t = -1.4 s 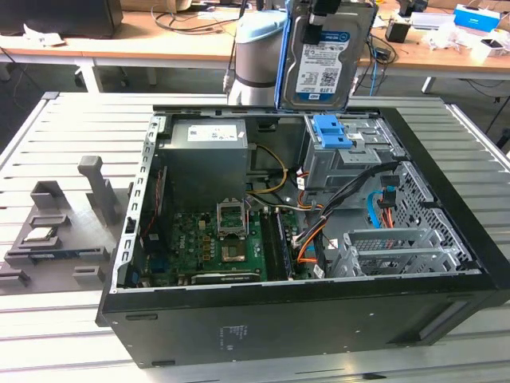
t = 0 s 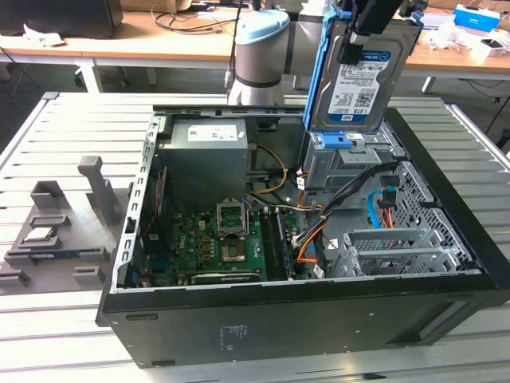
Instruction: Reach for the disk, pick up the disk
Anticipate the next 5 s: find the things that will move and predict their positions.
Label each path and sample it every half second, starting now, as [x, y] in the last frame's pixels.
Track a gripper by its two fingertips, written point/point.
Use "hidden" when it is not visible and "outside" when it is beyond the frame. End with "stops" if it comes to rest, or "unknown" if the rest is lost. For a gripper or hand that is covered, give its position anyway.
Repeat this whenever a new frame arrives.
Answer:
hard disk in blue caddy: [359, 74] [365, 86] [374, 98] [382, 112] [388, 106] [394, 100] [407, 119] [415, 137] [418, 153] [419, 164] [421, 174]
gripper: [336, 57]/[342, 67] [341, 66]/[347, 77] [347, 78]/[354, 90] [355, 92]/[362, 105] [359, 98]/[367, 112] [365, 80]/[374, 93] [372, 89]/[382, 103] [384, 115]/[395, 133] [387, 131]/[398, 150] [392, 145]/[404, 164] [400, 154]/[411, 173]

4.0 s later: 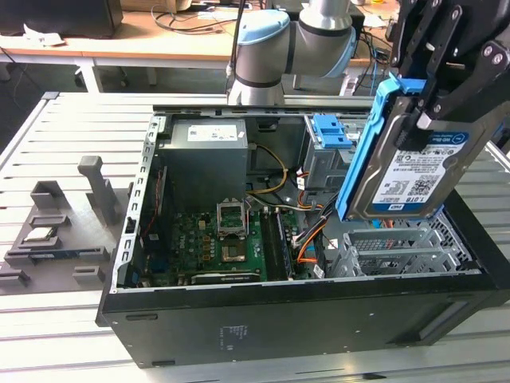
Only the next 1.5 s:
hard disk in blue caddy: [418, 153] [419, 164] [421, 174] [423, 184]
gripper: [387, 131]/[398, 150] [392, 145]/[404, 164] [400, 154]/[411, 173] [399, 165]/[410, 184]

